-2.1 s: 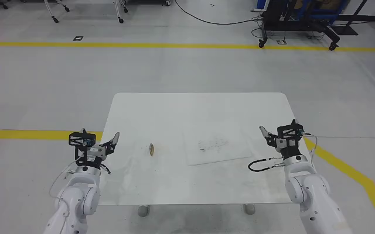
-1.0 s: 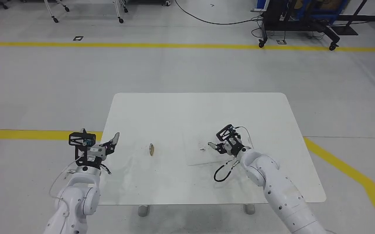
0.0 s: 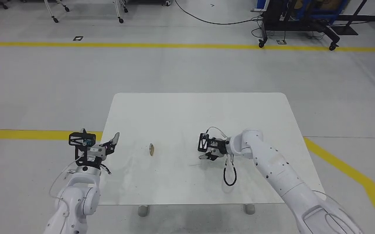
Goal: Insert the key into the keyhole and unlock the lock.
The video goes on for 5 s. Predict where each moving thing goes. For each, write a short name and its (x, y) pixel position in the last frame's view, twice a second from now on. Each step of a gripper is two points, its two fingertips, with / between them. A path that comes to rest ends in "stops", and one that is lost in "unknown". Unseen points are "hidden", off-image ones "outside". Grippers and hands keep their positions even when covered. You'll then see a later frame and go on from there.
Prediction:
small silver key: (203, 150) hidden (196, 143) (197, 143) (198, 141) (200, 136) (203, 129) (202, 125) (195, 118) (190, 117) (188, 116)
white paper sheet: (216, 144) (216, 143) (214, 143) (214, 142) (215, 140) (215, 136) stops
robot's left gripper: (85, 130)/(122, 134) (85, 130)/(122, 134) (85, 130)/(122, 134) (103, 115)/(140, 128) (166, 100)/(190, 126) (179, 113)/(193, 140) (168, 102)/(191, 124) (148, 95)/(177, 112) (159, 104)/(177, 114) (178, 113)/(184, 119) (186, 118)/(186, 118)
robot's right gripper: (200, 160)/(202, 142) (199, 148)/(200, 147) (195, 144)/(195, 144) (194, 143)/(194, 143) (196, 140)/(196, 140) (198, 137)/(198, 136) (202, 128)/(202, 128) (201, 121)/(201, 121) (198, 113)/(198, 112) (192, 112)/(192, 112) (190, 111)/(190, 111)

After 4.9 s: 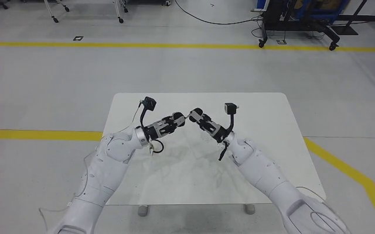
small silver key: (188, 116) (189, 115) (186, 117) (184, 116) (181, 115) (188, 129) (194, 138) (194, 138) (207, 125) (215, 119) (222, 115)
robot's left gripper: (186, 118)/(186, 118) (183, 115)/(187, 119) (185, 117)/(188, 119) (185, 117)/(185, 117) (181, 115)/(182, 115) (190, 130)/(190, 131) (194, 140)/(194, 140) (194, 139)/(194, 139) (176, 117)/(185, 132) (135, 123)/(158, 145) (144, 139)/(166, 157)
robot's right gripper: (191, 111)/(191, 111) (192, 110)/(192, 110) (187, 113)/(187, 113) (186, 116)/(187, 115) (187, 125)/(190, 116) (196, 145)/(198, 132) (195, 140)/(195, 136) (194, 139)/(194, 139) (207, 128)/(207, 128) (226, 116)/(226, 116) (226, 116)/(226, 116)

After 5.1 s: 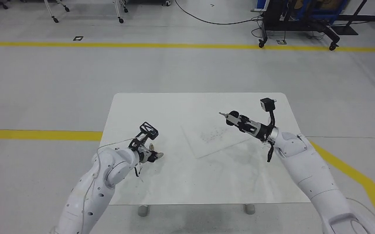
small silver key: (223, 114) (223, 114) (223, 114) (223, 114) (212, 113) (203, 113) (197, 114) (187, 119) (179, 127) (178, 124) (175, 124)
brass padlock: (152, 149) (152, 149) (154, 147) (154, 136) (160, 128) (170, 126) (173, 125) (167, 120) (163, 118) stops
robot's left gripper: (145, 141)/(165, 157) (149, 145)/(159, 152) (154, 148)/(154, 148) (152, 128)/(152, 129) (160, 126)/(161, 126) (167, 125)/(167, 125) (175, 121)/(175, 121) (169, 117)/(169, 117) (166, 114)/(166, 114) stops
robot's right gripper: (226, 116)/(226, 116) (226, 116)/(226, 116) (226, 116)/(226, 116) (226, 116)/(226, 116) (216, 116)/(216, 116) (207, 114)/(207, 114) (199, 115)/(199, 115) (188, 122)/(188, 121) (181, 130)/(181, 130) (182, 123)/(182, 123) (178, 126)/(178, 126)

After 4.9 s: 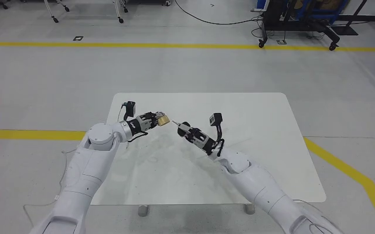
small silver key: (176, 123) (172, 127) (171, 125) (171, 125) (170, 126) (169, 127) (168, 126) (168, 128) (169, 126) (174, 124) (174, 127)
robot's right gripper: (179, 124)/(179, 124) (174, 128)/(174, 128) (174, 126)/(174, 126) (174, 124)/(174, 125) (174, 124)/(174, 124) (175, 124)/(175, 124) (170, 127)/(170, 128) (168, 128)/(168, 128) (169, 126)/(169, 126) (176, 124)/(176, 124) (173, 130)/(173, 130)

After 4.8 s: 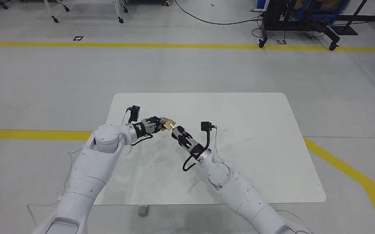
small silver key: (173, 127) (176, 128) (177, 130) (177, 135) (176, 143) (176, 143) (178, 140) (178, 135) (178, 128) stops
brass padlock: (168, 123) (168, 122) (169, 123) (170, 126) (171, 131) (172, 134) (174, 135) (173, 130) (172, 125) stops
robot's left gripper: (168, 120)/(168, 119) (167, 118)/(168, 118) (170, 119)/(170, 119) (171, 121)/(171, 121) (173, 128)/(173, 128) (174, 131)/(174, 130) (176, 132)/(176, 132) (171, 123)/(171, 123) (171, 119)/(171, 119) (172, 122)/(172, 122) (173, 123)/(173, 123)
robot's right gripper: (173, 129)/(173, 129) (176, 127)/(176, 128) (177, 132)/(177, 132) (176, 137)/(176, 137) (175, 147)/(175, 147) (175, 146)/(175, 146) (178, 142)/(178, 142) (182, 132)/(182, 142) (191, 125)/(180, 143) (181, 130)/(179, 134) (181, 131)/(181, 131)

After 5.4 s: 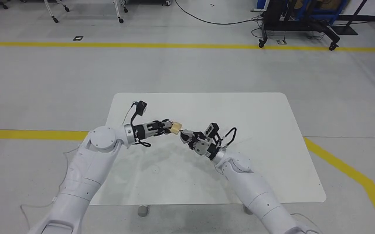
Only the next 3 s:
small silver key: (180, 130) (181, 130) (181, 130) (187, 136) (194, 143) (198, 140) (203, 135)
brass padlock: (174, 127) (174, 126) (174, 126) (182, 131) (189, 136) (195, 135) (198, 130)
robot's left gripper: (174, 125)/(174, 124) (175, 124)/(175, 124) (172, 121)/(172, 121) (171, 121)/(171, 121) (188, 131)/(188, 131) (190, 131)/(197, 129) (172, 119)/(190, 115)
robot's right gripper: (181, 130)/(181, 130) (185, 128)/(185, 128) (191, 120)/(181, 134) (236, 111)/(219, 124) stops

